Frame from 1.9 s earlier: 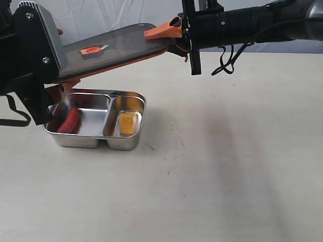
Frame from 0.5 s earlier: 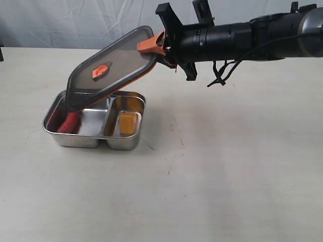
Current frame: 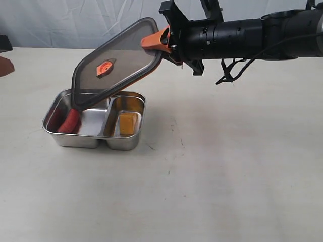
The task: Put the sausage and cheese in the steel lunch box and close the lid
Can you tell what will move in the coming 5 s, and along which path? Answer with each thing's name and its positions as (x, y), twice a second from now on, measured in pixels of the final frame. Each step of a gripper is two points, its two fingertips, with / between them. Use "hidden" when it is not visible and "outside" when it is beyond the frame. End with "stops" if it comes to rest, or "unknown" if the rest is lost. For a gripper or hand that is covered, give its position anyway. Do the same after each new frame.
dark translucent lid with orange valve: (116, 65) (105, 74) (105, 47) (113, 38) (108, 40) (104, 41) (98, 43) (98, 41) (94, 50) (84, 76) (84, 88)
robot's left gripper: (10, 65)/(10, 65) outside (23, 58)/(23, 57) (6, 41)/(6, 41) (22, 75)/(22, 58) (42, 67)/(42, 44) (58, 64)/(57, 41) (59, 55)/(58, 41) (51, 51)/(53, 38) (43, 79)/(48, 69) (47, 84)/(52, 75)
robot's right gripper: (142, 42)/(146, 48) (126, 53)/(131, 59) (123, 32)/(128, 38) (151, 10)/(155, 18) (140, 9)/(145, 17) (139, 9)/(143, 17) (135, 9)/(139, 17) (137, 9)/(141, 17) (131, 32)/(136, 38) (121, 66)/(126, 73) (118, 82)/(124, 89)

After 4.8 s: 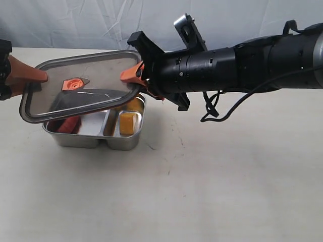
dark translucent lid with orange valve: (82, 86) (87, 92) (92, 99) (93, 107) (91, 111) (93, 111) (94, 111) (95, 112) (95, 112) (92, 111) (92, 113)
robot's left gripper: (45, 86)/(50, 77) (47, 89)/(53, 81) (59, 94)/(65, 87) (61, 97)/(67, 91) (62, 96)/(68, 90) (62, 98)/(68, 91) (60, 99)/(66, 93) (52, 106)/(64, 97) (38, 82)/(50, 72) (32, 79)/(43, 68) (30, 79)/(40, 67)
robot's right gripper: (118, 80)/(124, 86) (116, 100)/(124, 108) (122, 109)/(130, 116) (123, 119)/(132, 127) (119, 121)/(132, 131) (120, 117)/(134, 126) (122, 112)/(137, 120) (124, 115)/(139, 122) (128, 111)/(143, 118) (122, 109)/(140, 117) (127, 110)/(146, 116)

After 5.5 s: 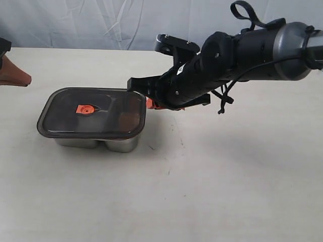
robot's left gripper: (29, 81)/(31, 80) (20, 110)/(20, 110) (38, 143)/(38, 143) (38, 133)/(38, 133) (34, 119)/(35, 119) (30, 118)/(30, 118) (29, 117)/(30, 117) (29, 116)/(29, 116) (27, 109)/(27, 109) (36, 99)/(37, 99) (45, 100)/(45, 100)
robot's right gripper: (149, 105)/(153, 106) (161, 113)/(161, 113) (162, 115)/(162, 115) (162, 114)/(162, 114) (159, 118)/(159, 118) (151, 122)/(151, 122) (149, 130)/(149, 130) (145, 122)/(145, 122) (147, 130)/(147, 130) (148, 124)/(148, 124) (148, 124)/(148, 124)

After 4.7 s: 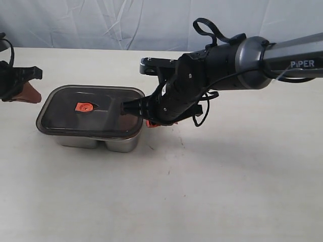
robot's left gripper: (39, 98)/(39, 98) (52, 96)/(52, 96) (45, 100)/(45, 100) (42, 102)/(42, 102) (42, 102)/(42, 102) (41, 100)/(41, 100) (41, 100)/(41, 100) (50, 84)/(51, 84) (61, 90)/(61, 90) (57, 95)/(57, 95) (61, 105)/(61, 105)
robot's right gripper: (148, 124)/(148, 124) (148, 125)/(148, 125) (150, 126)/(150, 126) (158, 109)/(158, 109) (159, 112)/(159, 112) (155, 110)/(155, 110) (149, 112)/(149, 112) (163, 85)/(163, 85) (139, 99)/(139, 99) (138, 109)/(138, 109) (138, 118)/(138, 118)

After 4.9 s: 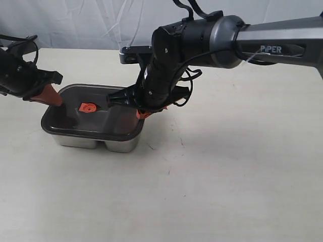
robot's left gripper: (60, 104)/(60, 104) (65, 106)/(65, 106) (65, 106)/(65, 106) (65, 107)/(65, 107) (46, 76)/(46, 76) outside outside outside stops
robot's right gripper: (138, 117)/(138, 117) (136, 122)/(136, 122) (136, 124)/(136, 124) (137, 127)/(137, 127) (134, 96)/(134, 96) (194, 53)/(194, 53) (221, 82)/(221, 82) (228, 75)/(228, 75) outside outside outside

